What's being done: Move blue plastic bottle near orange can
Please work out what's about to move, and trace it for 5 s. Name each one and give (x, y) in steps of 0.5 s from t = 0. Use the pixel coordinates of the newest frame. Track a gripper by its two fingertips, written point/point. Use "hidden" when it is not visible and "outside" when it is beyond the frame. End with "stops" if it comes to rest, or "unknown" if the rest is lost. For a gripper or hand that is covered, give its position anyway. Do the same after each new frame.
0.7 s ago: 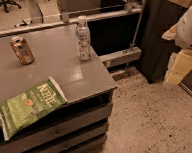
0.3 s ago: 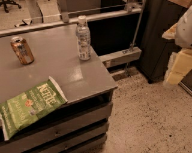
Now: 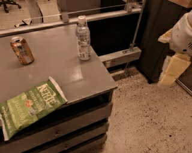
clear plastic water bottle with blue label: (83, 39) (83, 39) (83, 39) (83, 39) (83, 39) (83, 39) (83, 39) (82, 40) (80, 36) (80, 33) (79, 35)
robot gripper with yellow fingers: (161, 86)/(159, 40) (145, 80)/(147, 39) (129, 71)/(135, 34) (114, 62)/(124, 29) (101, 57)/(112, 25) (91, 55)/(102, 26) (81, 53)/(92, 27) (74, 47)/(83, 30) (74, 40)/(79, 28) (74, 36)/(79, 24) (73, 38)/(78, 25)

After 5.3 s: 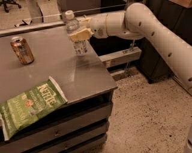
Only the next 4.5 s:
clear plastic water bottle with blue label: (76, 34) (62, 29) (50, 28) (41, 30) (38, 34) (38, 38) (39, 38) stops
robot gripper with yellow fingers: (69, 37)/(75, 24) (55, 32)/(61, 20) (43, 31)/(50, 20) (34, 32)/(41, 21) (31, 36)/(37, 25) (30, 40)/(37, 29) (31, 41)/(38, 30) (33, 43)/(41, 30) (36, 49)/(49, 27) (45, 49)/(57, 26)

